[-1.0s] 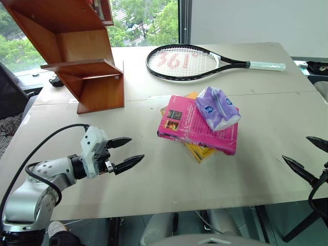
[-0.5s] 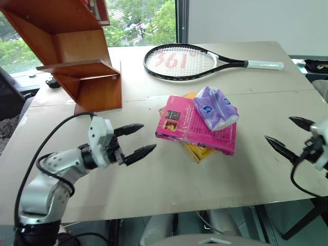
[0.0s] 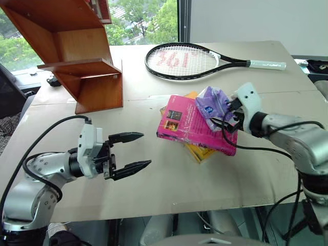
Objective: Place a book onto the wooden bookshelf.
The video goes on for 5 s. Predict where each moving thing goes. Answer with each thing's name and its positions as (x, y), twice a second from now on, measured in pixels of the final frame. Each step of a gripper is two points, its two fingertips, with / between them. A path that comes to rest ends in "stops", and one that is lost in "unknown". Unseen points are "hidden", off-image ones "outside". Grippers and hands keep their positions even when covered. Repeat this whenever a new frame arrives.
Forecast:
purple tissue pack: (217, 109) (237, 103) (254, 112) (271, 120) (277, 124) (277, 124) (277, 124) (277, 124) (277, 124) (281, 126) (282, 126)
pink book: (198, 125) (198, 125) (198, 125) (198, 125) (198, 125) (198, 125) (196, 124) (188, 124) (188, 124) (190, 124) (193, 123)
left gripper: (144, 135)/(152, 161) (142, 133)/(150, 159) (147, 135)/(157, 157) (152, 137)/(164, 154) (156, 139)/(168, 156) (169, 136)/(183, 156) (154, 144)/(164, 169) (147, 151)/(154, 177) (147, 152)/(156, 160) (169, 134)/(166, 146) (178, 122)/(177, 139)
right gripper: (210, 118)/(223, 104) (238, 107)/(243, 103) (244, 124)/(255, 114) (250, 142)/(266, 124) (262, 141)/(270, 132) (256, 138)/(258, 135) (236, 132)/(238, 129) (224, 128)/(225, 125) (239, 150)/(247, 135) (252, 165)/(263, 136) (254, 169)/(266, 137)

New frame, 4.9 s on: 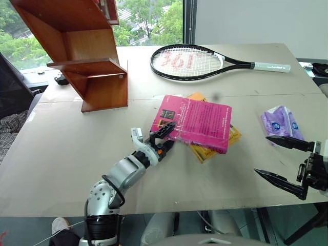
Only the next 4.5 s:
purple tissue pack: (282, 126) (285, 128) (281, 126) (275, 123) (279, 122) (275, 121) (271, 120) (274, 122) (277, 123) (280, 125)
pink book: (192, 124) (198, 122) (174, 97) (172, 13) (87, 30) (76, 40) (74, 49) (78, 50) (82, 51) (85, 51)
left gripper: (176, 122)/(175, 140) (187, 121)/(184, 137) (161, 104)/(158, 110) (157, 20)/(146, 8) (85, 44)/(82, 18) (71, 51)/(68, 28) (87, 55)/(87, 36) (109, 79)/(113, 73) (131, 103)/(140, 109) (142, 130)/(154, 146)
right gripper: (254, 169)/(265, 137) (254, 170)/(266, 137) (245, 159)/(258, 128) (236, 137)/(250, 108) (235, 106)/(249, 75) (243, 103)/(259, 67) (243, 102)/(259, 66) (251, 118)/(269, 88) (258, 133)/(279, 110) (271, 156)/(293, 139)

